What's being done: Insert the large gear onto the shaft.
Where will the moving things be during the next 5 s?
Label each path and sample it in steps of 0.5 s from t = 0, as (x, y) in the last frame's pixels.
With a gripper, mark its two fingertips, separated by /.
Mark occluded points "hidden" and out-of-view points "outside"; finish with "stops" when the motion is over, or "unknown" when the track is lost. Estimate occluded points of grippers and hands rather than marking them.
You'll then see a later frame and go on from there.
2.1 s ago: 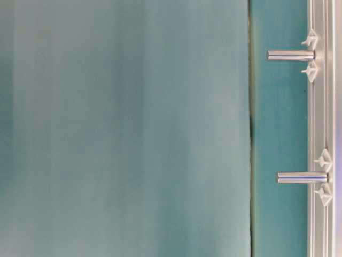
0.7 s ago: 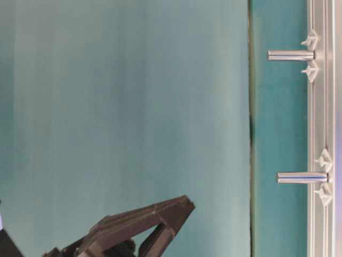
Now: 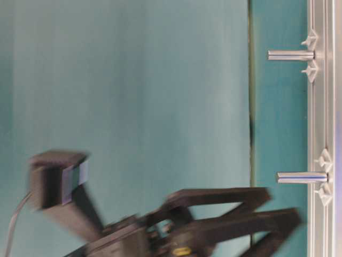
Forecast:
large blue gear: hidden hidden hidden hidden hidden hidden hidden hidden (341, 156) (281, 107) (272, 65)
black robot gripper: (299, 217)/(269, 194) (341, 215)/(330, 189) outside outside outside outside outside outside (341, 172)/(329, 146) (275, 116)/(257, 103) (270, 71)/(253, 62)

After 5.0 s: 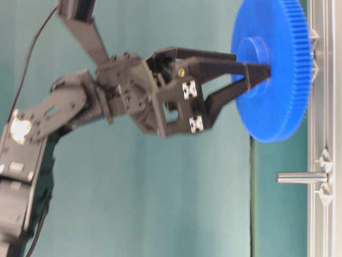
large blue gear: (272, 65) (273, 54) (270, 51) (269, 55) (269, 54) (269, 54) (268, 55) (281, 55) (296, 56) (305, 56) (305, 56)
black robot gripper: (270, 71)/(253, 62) (271, 57)/(256, 50) (268, 54)/(256, 48) (267, 58)/(256, 52) (267, 57)/(256, 51) (267, 56)/(256, 51) (263, 53)/(256, 51) (259, 57)/(253, 56) (256, 63)/(250, 61) (236, 77)/(227, 74) (211, 124)/(196, 116)

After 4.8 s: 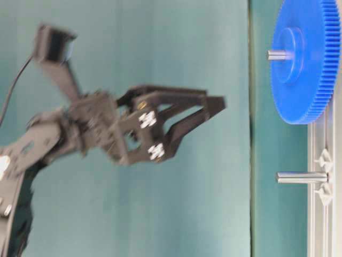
black robot gripper: (225, 102)/(207, 96) (192, 155)/(179, 146) (173, 196)/(164, 184) (164, 239)/(159, 234) outside outside outside outside outside outside outside

